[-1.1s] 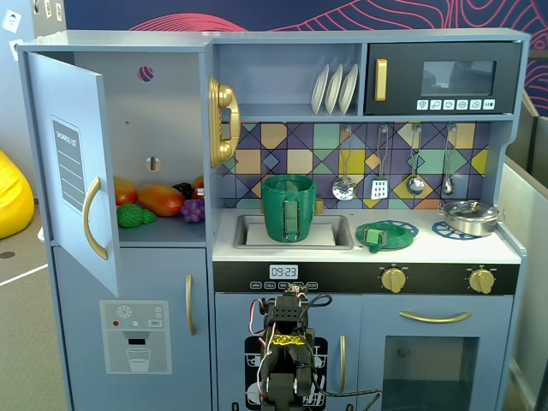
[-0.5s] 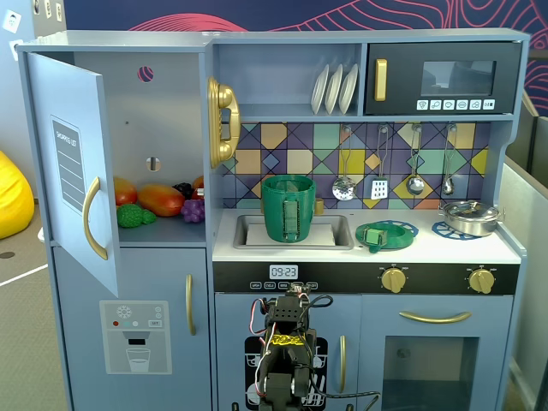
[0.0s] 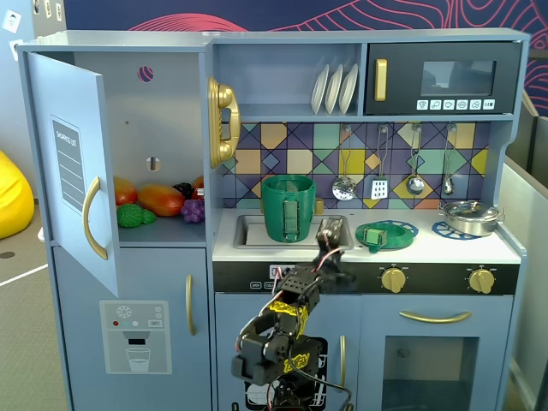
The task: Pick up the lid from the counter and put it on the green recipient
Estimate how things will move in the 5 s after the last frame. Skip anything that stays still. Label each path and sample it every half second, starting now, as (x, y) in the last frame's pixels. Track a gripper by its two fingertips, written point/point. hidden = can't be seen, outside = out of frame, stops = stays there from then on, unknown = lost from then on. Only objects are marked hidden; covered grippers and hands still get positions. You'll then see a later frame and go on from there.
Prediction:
green round lid: (384, 235) (384, 235) (384, 235) (384, 235) (385, 236) (385, 229) (368, 195) (308, 165) (289, 167) (289, 176) (289, 181)
black robot gripper: (330, 272)/(342, 274) (342, 259)/(357, 261) (354, 247)/(372, 249) (363, 236)/(383, 239) (365, 235)/(384, 238) (367, 228)/(383, 231) (353, 194)/(369, 196) (298, 163)/(314, 163) (282, 165)/(298, 165) (282, 174)/(299, 174) (281, 179)/(299, 179)

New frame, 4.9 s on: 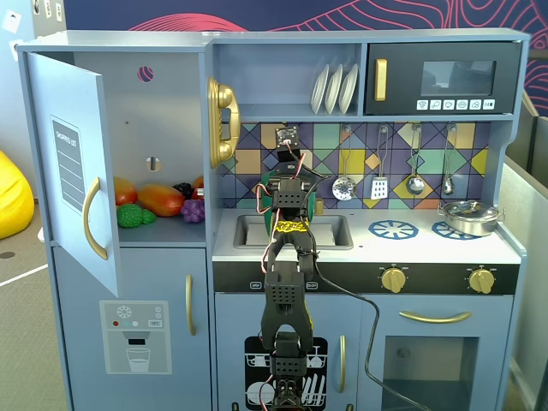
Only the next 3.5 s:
black robot gripper: (282, 179)/(299, 179) (280, 182)/(301, 182) (279, 166)/(301, 166) (283, 208)/(299, 208) (290, 281)/(300, 281) (290, 297)/(298, 297) (289, 299)/(297, 299) (288, 301)/(295, 301)

